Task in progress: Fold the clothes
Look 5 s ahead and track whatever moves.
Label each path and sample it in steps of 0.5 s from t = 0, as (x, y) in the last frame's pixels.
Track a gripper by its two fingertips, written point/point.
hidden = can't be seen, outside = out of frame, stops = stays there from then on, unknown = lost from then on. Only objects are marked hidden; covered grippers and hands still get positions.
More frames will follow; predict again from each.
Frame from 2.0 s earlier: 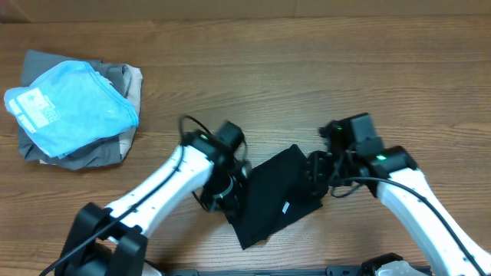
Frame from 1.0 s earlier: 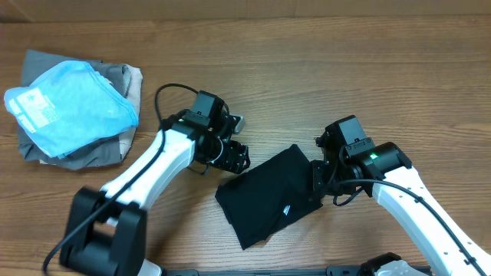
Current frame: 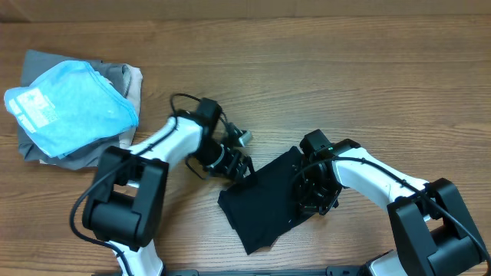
black folded garment: (270, 199) (277, 189) (286, 175) (298, 159) (298, 159) (298, 159) (302, 162) (254, 122) (163, 69) (92, 77) (64, 94)
robot's left gripper: (236, 177)/(255, 180) (204, 156)/(221, 151) (209, 144)/(223, 138) (209, 144)/(225, 139) (233, 162)/(260, 157) (259, 168)/(282, 161) (271, 174)/(273, 174) (240, 138)/(241, 137) (153, 68)/(154, 67) (65, 79)/(65, 79) (39, 140)/(55, 120)
robot's right gripper: (299, 213)/(300, 213) (295, 180)/(295, 180) (284, 177)/(284, 177) (312, 145)/(312, 145) (312, 148)/(312, 148) (312, 148)/(312, 148) (312, 148)/(312, 148) (328, 118)/(328, 118) (331, 118)/(331, 118) (332, 121)/(332, 121) (332, 124)/(332, 124)

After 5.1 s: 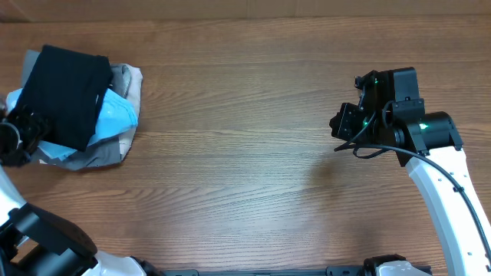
black folded garment: (64, 97) (63, 98) (66, 98) (60, 108) stops
robot's left gripper: (35, 150)/(52, 126) (15, 121)/(15, 120) (52, 110)/(52, 110) (56, 127)/(56, 127) (33, 92)/(42, 84) (100, 119)/(149, 130) (95, 161)/(150, 166) (96, 156)/(150, 159) stops
robot's right gripper: (332, 124)/(332, 124) (332, 125)/(332, 125) (333, 131)/(333, 131) (333, 134)/(333, 134) (333, 134)/(333, 134) (349, 99)/(351, 99) (356, 123)/(398, 119) (354, 126)/(396, 124) (367, 123)/(417, 119) (345, 160)/(389, 151) (334, 172)/(373, 162)

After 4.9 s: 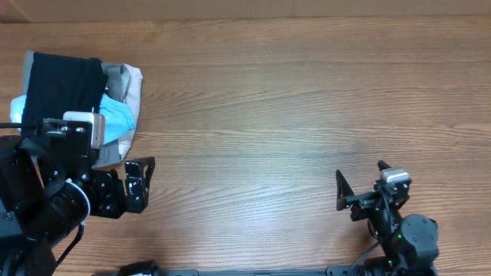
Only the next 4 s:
robot's left gripper: (97, 156)/(150, 159) (97, 156)/(150, 159) (97, 156)/(150, 159) (86, 127)/(143, 133) (152, 127)/(195, 148) (168, 160)/(206, 182) stops
robot's right gripper: (337, 172)/(377, 163) (331, 168)/(370, 157) stops

